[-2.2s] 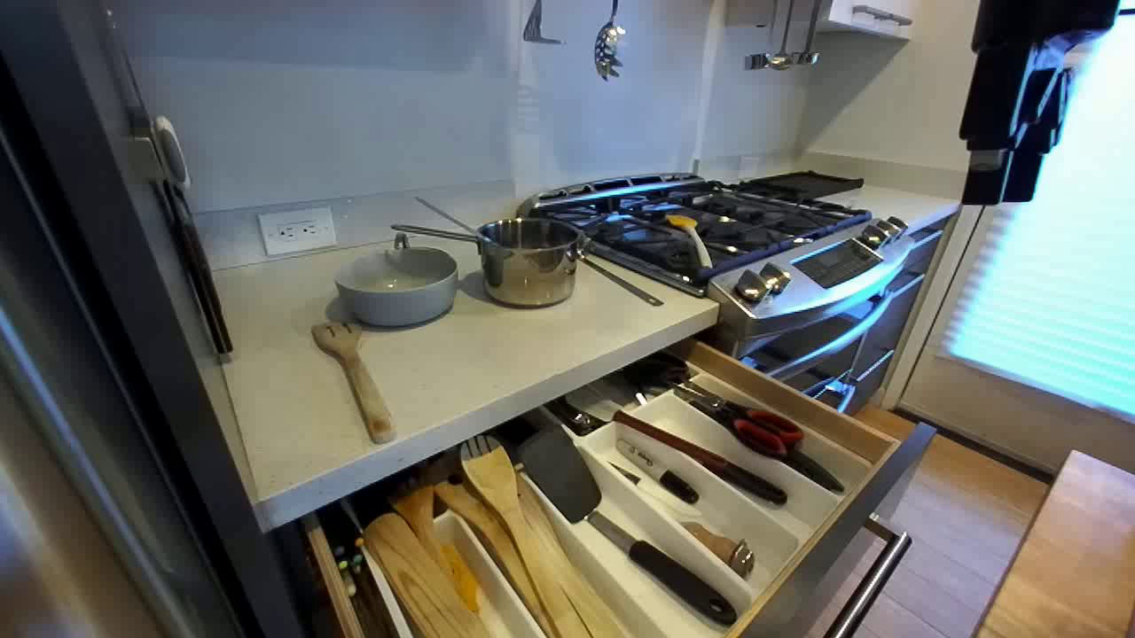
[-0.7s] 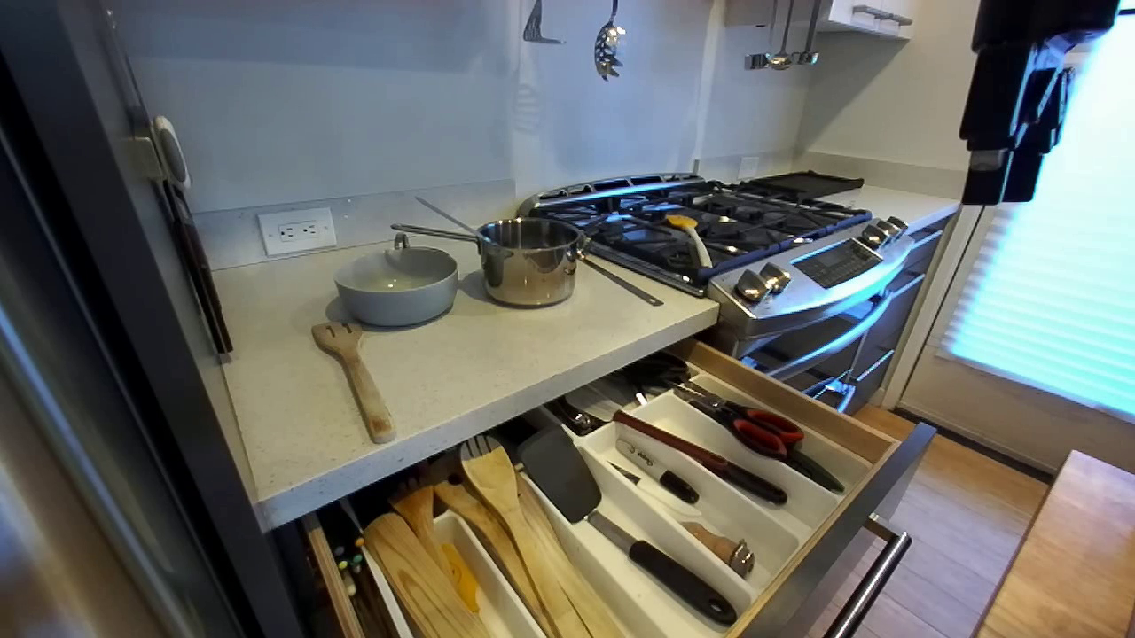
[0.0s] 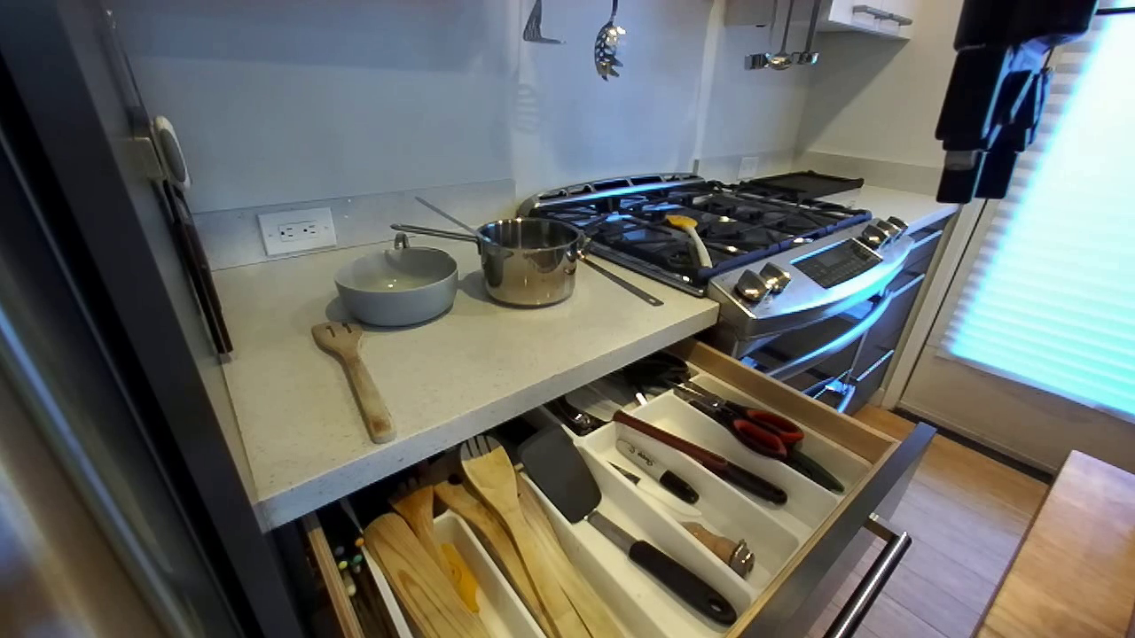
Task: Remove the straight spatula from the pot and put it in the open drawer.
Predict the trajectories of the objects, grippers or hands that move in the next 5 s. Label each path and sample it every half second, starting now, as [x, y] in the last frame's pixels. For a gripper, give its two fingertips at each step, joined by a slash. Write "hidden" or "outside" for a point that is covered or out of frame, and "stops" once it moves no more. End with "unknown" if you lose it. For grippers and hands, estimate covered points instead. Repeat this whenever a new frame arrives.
gripper: [988, 198]/[957, 204] [833, 188]/[796, 197] [754, 174]/[716, 177] [755, 174]/[716, 177] [711, 162]/[679, 166] [640, 177]/[628, 190] [599, 183]/[591, 199] [554, 204]/[552, 224] [528, 229]/[528, 253] [523, 248]/[522, 267] [517, 265]/[516, 272]

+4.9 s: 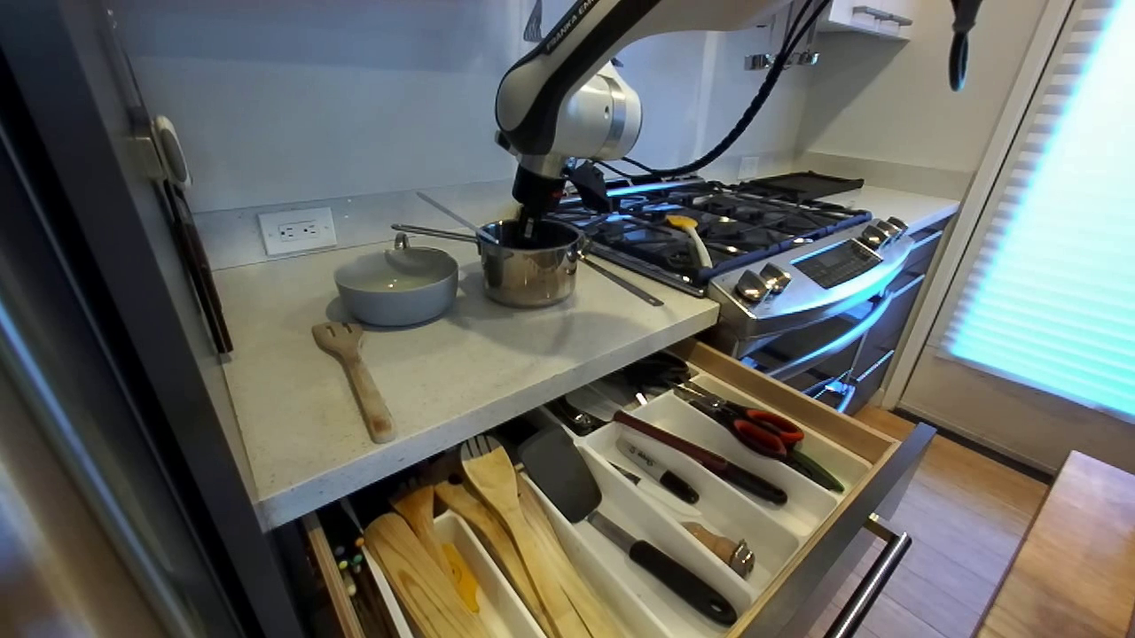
straight metal spatula with black handle: [495, 239] [485, 194] [495, 163] [571, 199] [681, 272] [756, 384] [792, 481] [779, 506] [732, 470] [712, 472] [702, 492]
gripper: [517, 268]/[516, 275] [501, 227]/[500, 230] [494, 188]/[494, 190] [595, 209]/[596, 210] [685, 296]/[685, 299] [782, 430]/[782, 434] [797, 514]/[796, 519] [806, 563]/[805, 566] [747, 509]/[745, 511] [718, 491]/[716, 492] [704, 494]/[693, 501]

